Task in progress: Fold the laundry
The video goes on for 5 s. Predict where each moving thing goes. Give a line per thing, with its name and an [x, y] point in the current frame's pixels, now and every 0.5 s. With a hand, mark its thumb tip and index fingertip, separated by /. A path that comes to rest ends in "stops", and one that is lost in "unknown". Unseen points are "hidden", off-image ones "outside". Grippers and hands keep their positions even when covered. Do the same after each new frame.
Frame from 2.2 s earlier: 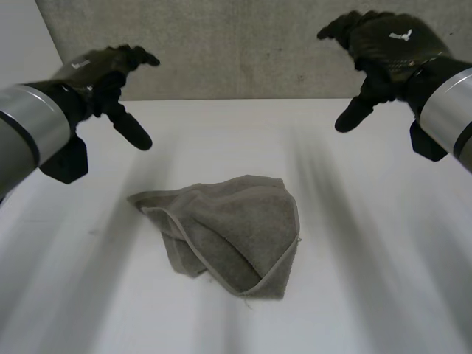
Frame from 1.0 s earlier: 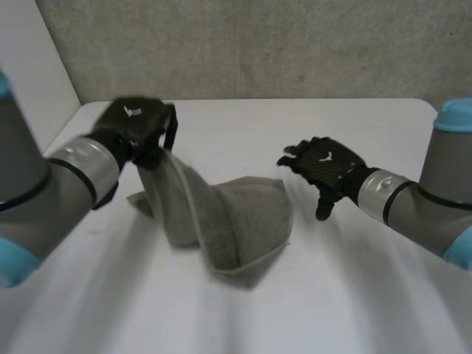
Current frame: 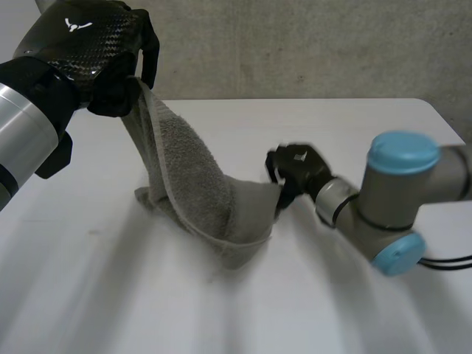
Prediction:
gray towel: [201, 188] [201, 216] [191, 194] [176, 170] [208, 186] [240, 204] [244, 135] [239, 86] [243, 178] [248, 186] [248, 190]
left hand: [133, 91]/[146, 87] [118, 142]/[130, 138] [116, 81]/[131, 75] [103, 20]/[121, 15] [100, 62]/[115, 55] [117, 124]/[131, 114] [119, 104]/[131, 91] [110, 108]/[120, 93] [112, 216]/[121, 201] [88, 205]/[98, 191] [77, 190]/[87, 176]
right hand: [280, 206]/[274, 183] [365, 189]/[341, 152] [321, 221]/[297, 176] [269, 240]/[255, 208] [340, 195]/[328, 178] [393, 151]/[380, 138] [392, 106]/[380, 89] [381, 117]/[366, 92] [362, 220]/[345, 190] [373, 243]/[360, 204] [379, 259]/[362, 215]

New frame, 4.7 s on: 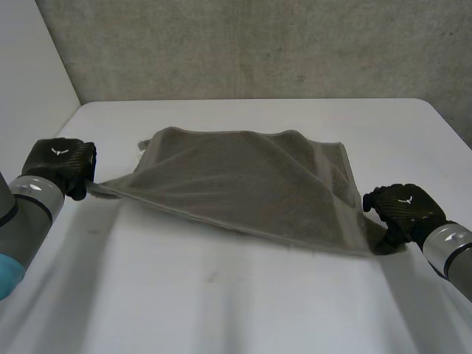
gray towel: [249, 189] [248, 191] [246, 192] [248, 200] [253, 212] [256, 212] [257, 204] [257, 204] [257, 204] [274, 205] [322, 212]
left hand: [80, 195]/[89, 182] [74, 187]/[85, 173] [72, 172]/[81, 158] [67, 197]/[78, 184] [76, 233]/[88, 221] [108, 196]/[119, 184] [134, 175]/[150, 130] [128, 184]/[152, 122] [125, 210]/[142, 146] [122, 210]/[139, 144] [129, 210]/[148, 143]
right hand: [379, 250]/[367, 208] [378, 265]/[359, 221] [372, 258]/[355, 228] [389, 243]/[373, 224] [416, 219]/[402, 203] [406, 197]/[392, 181] [381, 190]/[367, 144] [401, 178]/[387, 119] [398, 225]/[386, 185] [409, 217]/[402, 198] outside

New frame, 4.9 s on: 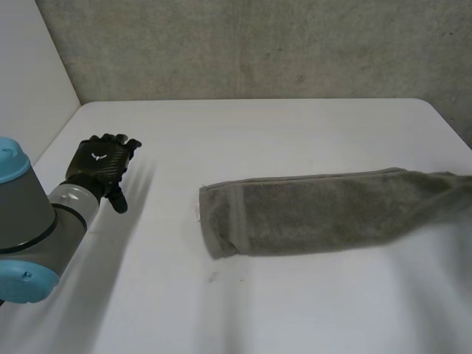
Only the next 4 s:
gray towel: [333, 212] [274, 215] [274, 213] [274, 212] [268, 213] [251, 216] [244, 218] stops
left hand: [122, 210]/[139, 144] [160, 210]/[184, 142] [255, 234]/[290, 167] [220, 235]/[243, 170] [189, 228]/[204, 161] [170, 212]/[182, 140] [200, 196]/[212, 121] [213, 204]/[227, 131] [197, 224]/[215, 157]
right hand: outside [286, 215]/[257, 156] [356, 251]/[338, 189] [355, 246]/[337, 199] [339, 223]/[321, 185] [260, 232]/[234, 187] [258, 226]/[235, 166] [287, 211]/[270, 148] [291, 212]/[273, 155]

